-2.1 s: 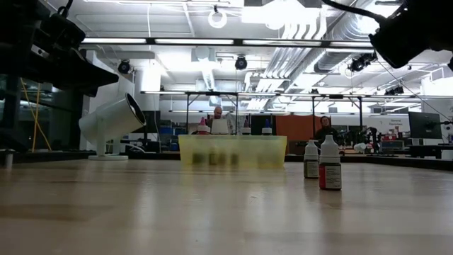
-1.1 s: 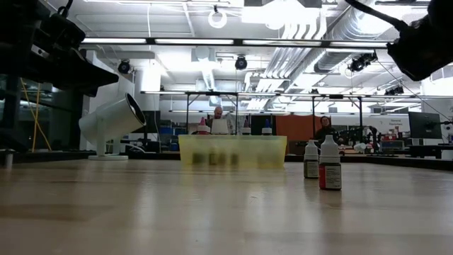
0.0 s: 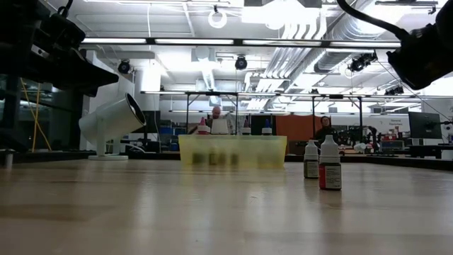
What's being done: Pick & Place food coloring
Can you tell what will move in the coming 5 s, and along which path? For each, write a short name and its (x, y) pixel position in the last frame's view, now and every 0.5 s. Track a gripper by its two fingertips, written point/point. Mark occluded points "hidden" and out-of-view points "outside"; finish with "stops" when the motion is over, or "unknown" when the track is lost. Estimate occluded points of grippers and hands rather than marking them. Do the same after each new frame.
small food coloring bottle: hidden hidden hidden (297, 57) (275, 95) (263, 123) (267, 137) (271, 152) stops
robot's right gripper: outside outside (407, 85)/(409, 88) (300, 51)/(302, 53) (269, 84)/(271, 85) (266, 121)/(267, 121) (268, 142)/(269, 142) (268, 149)/(270, 149) (268, 148)/(273, 149) (264, 117)/(269, 119) (280, 75)/(276, 80)

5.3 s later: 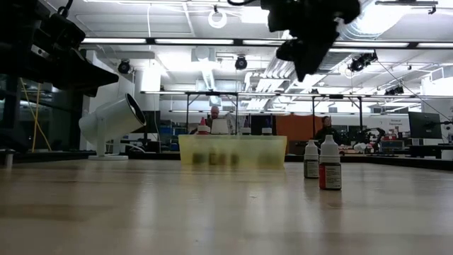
dark food coloring bottle with white cap: (311, 159) (311, 159) (311, 159) (311, 159) (305, 153) (295, 142) (285, 130) (257, 91) (244, 79) (247, 101) (253, 130)
robot's right gripper: (311, 75)/(302, 81) (352, 120)/(333, 123) (343, 143)/(323, 144) (319, 152)/(301, 152) (318, 154)/(302, 154) (316, 154)/(308, 154) (294, 133)/(289, 133) (258, 83)/(256, 84) (242, 65)/(243, 66) (249, 97)/(251, 99) (247, 127)/(250, 128)

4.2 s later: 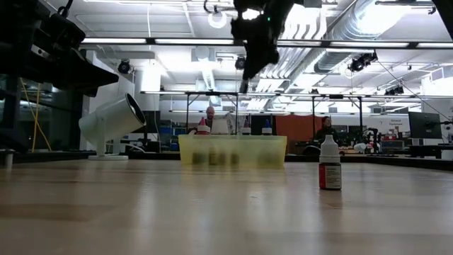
dark food coloring bottle with white cap: (244, 84) (250, 113) (255, 141) (262, 153) stops
robot's right gripper: (245, 78)/(246, 79) (249, 110)/(251, 111) (250, 136)/(253, 137) (260, 145)/(263, 146) (259, 145)/(263, 146) (251, 137)/(258, 139) (242, 99)/(248, 103) (269, 53)/(269, 60) (332, 59)/(322, 67) (431, 91)/(406, 99) outside/(430, 118)

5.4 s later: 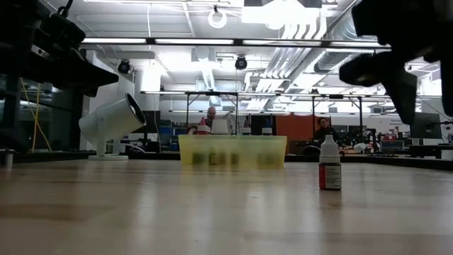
red-labeled food coloring bottle: (330, 163) (330, 163) (330, 163) (330, 163) (330, 163) (330, 163) (330, 163) (327, 155) (316, 117) (304, 79) (249, 38)
robot's right gripper: (452, 117)/(412, 125) (406, 76)/(367, 85) (356, 110)/(319, 114) (351, 140)/(317, 141) (344, 146)/(315, 146) (347, 146)/(317, 146) (340, 158)/(312, 157) (343, 166)/(320, 165) (337, 163)/(326, 163) (322, 93)/(312, 97) (252, 25)/(249, 30)

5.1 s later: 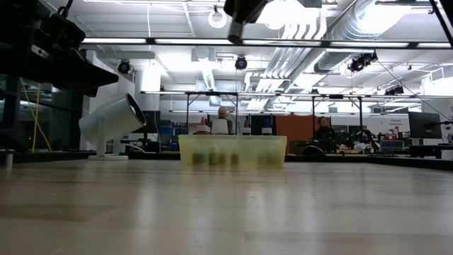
red-labeled food coloring bottle: (236, 29) (226, 44) (233, 72) (239, 116) (245, 141) (245, 144) (245, 142) (245, 138) (245, 134) (245, 133) (245, 144)
robot's right gripper: (242, 23)/(239, 28) (227, 41)/(225, 44) (232, 68)/(233, 70) (236, 110)/(239, 111) (244, 140)/(248, 140) (245, 143)/(249, 144) (241, 143)/(245, 144) (243, 140)/(247, 141) (240, 128)/(244, 129) (243, 129)/(247, 129) (245, 140)/(250, 140)

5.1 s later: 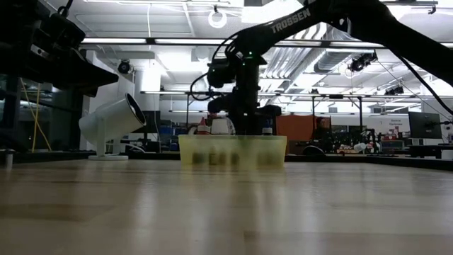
robot's right gripper: (243, 143)/(248, 143) (244, 153)/(249, 153) (241, 153)/(250, 153) (241, 132)/(252, 134) (240, 130)/(251, 132) (232, 99)/(240, 104) (229, 49)/(229, 51) (266, 50)/(266, 50) (326, 34)/(326, 34) (341, 37)/(341, 37) (347, 31)/(347, 31)

